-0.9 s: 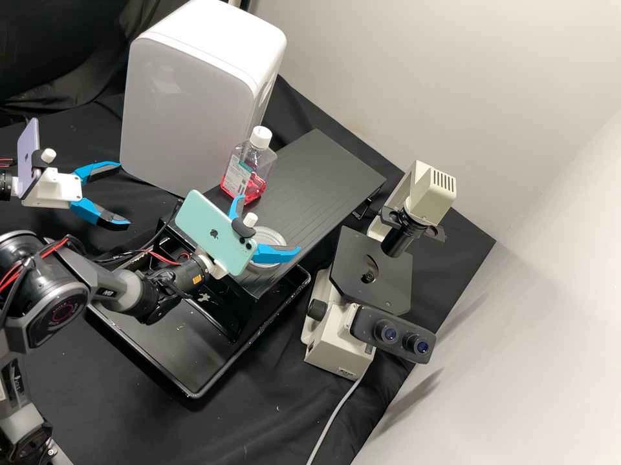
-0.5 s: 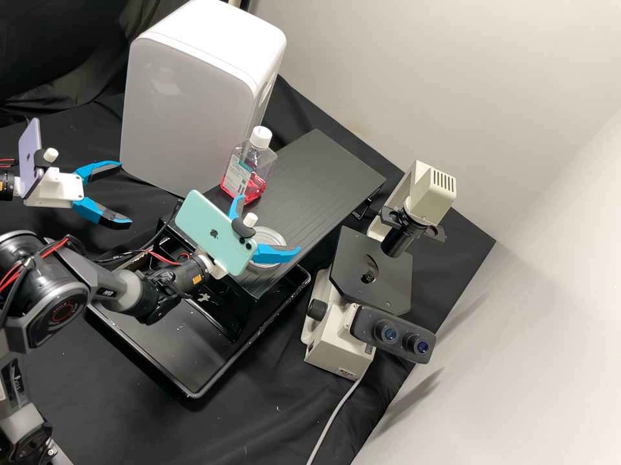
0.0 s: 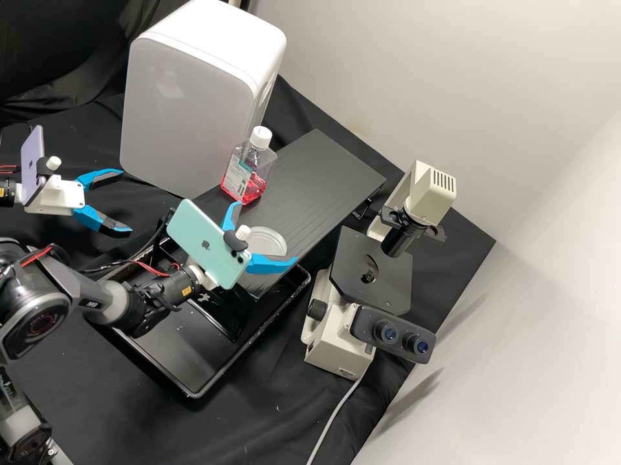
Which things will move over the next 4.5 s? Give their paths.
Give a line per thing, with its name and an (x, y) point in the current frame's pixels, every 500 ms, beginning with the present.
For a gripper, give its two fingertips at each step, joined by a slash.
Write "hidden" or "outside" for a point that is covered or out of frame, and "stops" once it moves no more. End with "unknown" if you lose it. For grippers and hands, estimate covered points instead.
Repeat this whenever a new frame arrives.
robot's right gripper: (293, 263)/(242, 208) (286, 278)/(238, 223) (281, 276)/(233, 223) (274, 263)/(241, 228) (274, 263)/(241, 229) (274, 263)/(241, 229) (275, 263)/(242, 228) (275, 260)/(241, 224) (252, 244)/(215, 212) (245, 239)/(207, 209)

